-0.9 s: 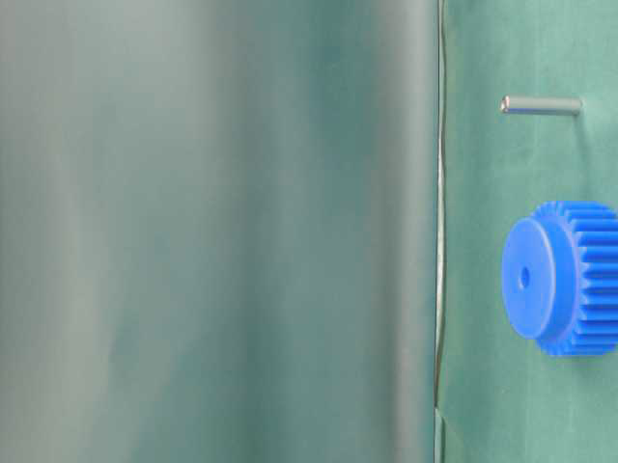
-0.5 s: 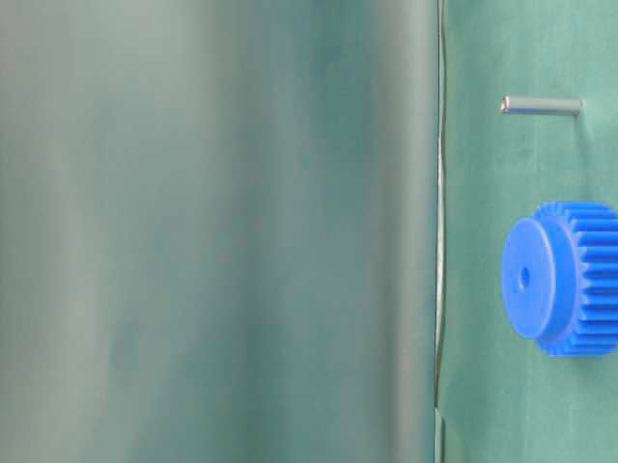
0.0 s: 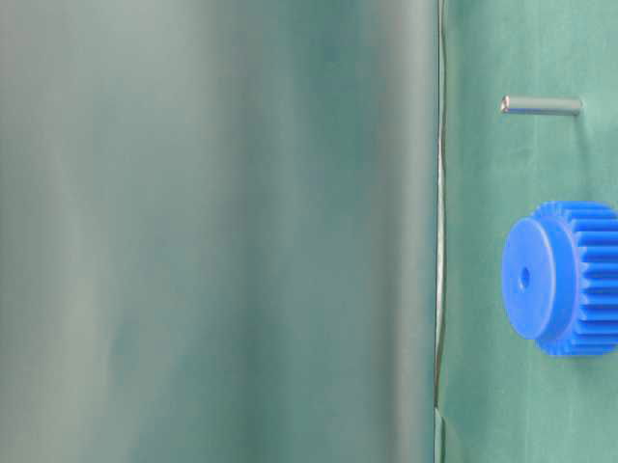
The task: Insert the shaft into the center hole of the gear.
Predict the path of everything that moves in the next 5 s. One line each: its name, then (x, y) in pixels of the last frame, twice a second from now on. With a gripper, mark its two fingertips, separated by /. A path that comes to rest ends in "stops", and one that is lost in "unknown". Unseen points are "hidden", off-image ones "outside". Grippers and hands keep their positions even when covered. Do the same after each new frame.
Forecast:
metal shaft: (542, 106) (542, 106) (542, 106) (542, 106) (537, 107) (489, 119) (459, 180) (429, 242) (460, 270) (487, 283) (486, 284)
black robot gripper: outside (351, 80)/(325, 92) (436, 96)/(403, 103) (521, 112)/(480, 115) (508, 114)/(497, 117) (459, 124)/(451, 126) (427, 186)/(419, 188) (394, 247)/(388, 249) (427, 278)/(420, 279) (455, 293)/(448, 294) (454, 297)/(448, 298)

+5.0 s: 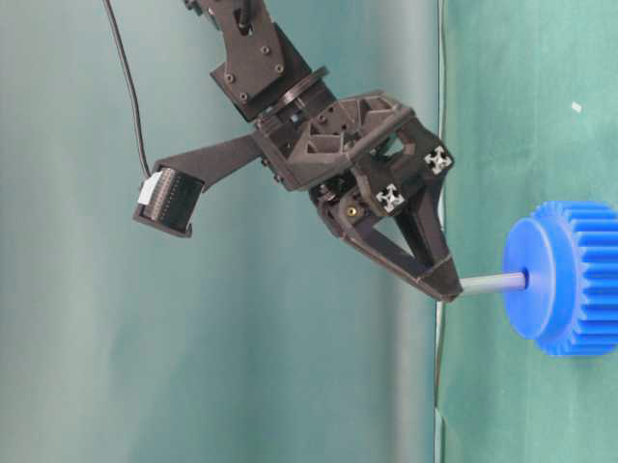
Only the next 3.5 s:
metal shaft: (487, 285) (476, 276) (485, 276) (491, 279) (500, 280) (504, 280) hidden hidden
black robot gripper: (455, 297)/(448, 298) (444, 286)/(437, 287) (453, 286)/(447, 287) (458, 290)/(451, 291) (468, 290)/(461, 291) (473, 289)/(466, 290) (503, 286)/(496, 287) (524, 284)/(515, 285)

